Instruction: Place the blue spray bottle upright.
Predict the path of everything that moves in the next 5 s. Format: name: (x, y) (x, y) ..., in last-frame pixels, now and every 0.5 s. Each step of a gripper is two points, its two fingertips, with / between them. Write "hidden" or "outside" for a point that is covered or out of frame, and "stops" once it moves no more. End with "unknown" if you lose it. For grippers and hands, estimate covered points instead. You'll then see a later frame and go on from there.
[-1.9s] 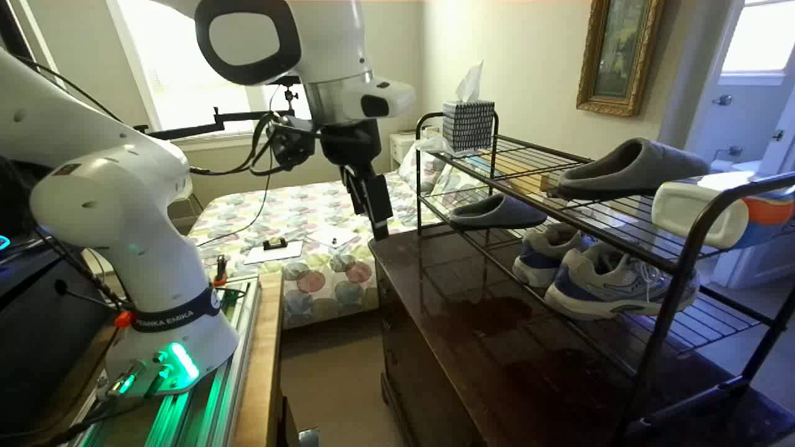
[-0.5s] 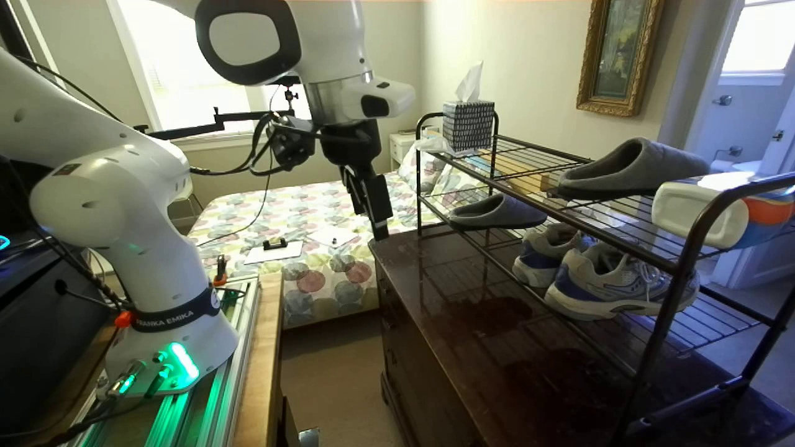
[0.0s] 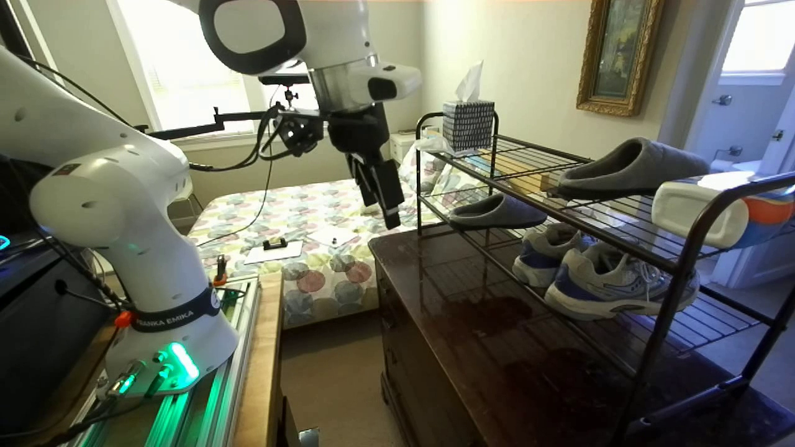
gripper: (394, 227)/(373, 207) (471, 172)/(434, 170) (567, 118)/(511, 134) (653, 73)/(585, 104) (711, 81)/(639, 116) (715, 84)/(642, 119) (708, 106)/(645, 134) (757, 91)/(690, 124) (766, 116)/(701, 148) (780, 121)/(713, 155) (783, 143)/(712, 176)

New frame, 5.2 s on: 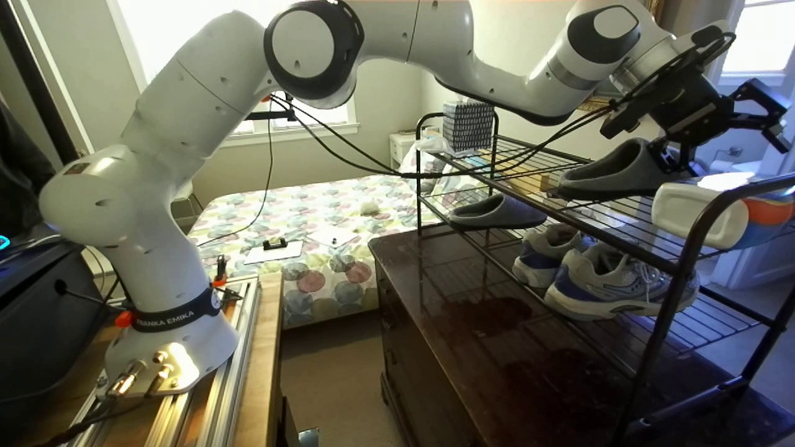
gripper: (786, 148)/(713, 181) (783, 168)/(706, 201) (768, 173)/(690, 205) (755, 170)/(678, 200) (730, 168)/(682, 188) (693, 172)/(690, 173) (701, 155)/(691, 159) (744, 143)/(703, 162) (759, 144)/(687, 173) (763, 160)/(691, 188) (775, 166)/(704, 197)

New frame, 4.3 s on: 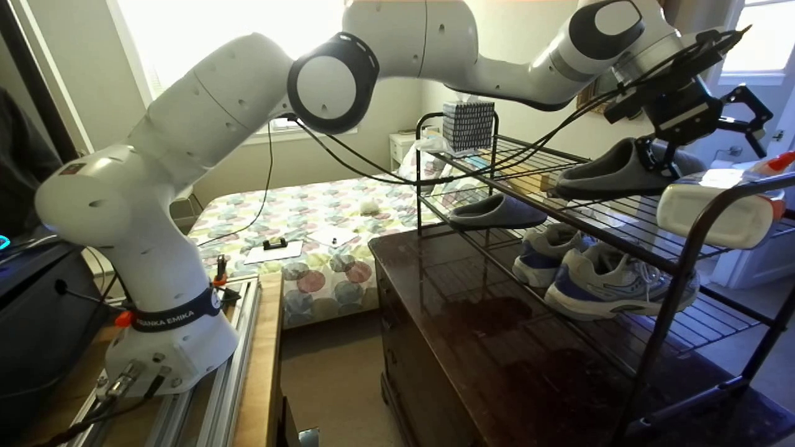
blue spray bottle: (724, 205) (725, 205) (725, 205) (721, 204) (718, 193) (722, 180) (730, 165) (737, 151) stops
gripper: (762, 155)/(689, 184) (771, 165)/(699, 195) (772, 178)/(718, 202) (770, 180)/(728, 200) (772, 163)/(727, 182) (778, 127)/(732, 146) outside/(748, 123) outside/(751, 101) (787, 78)/(740, 88) (788, 88)/(742, 97) outside/(727, 99)

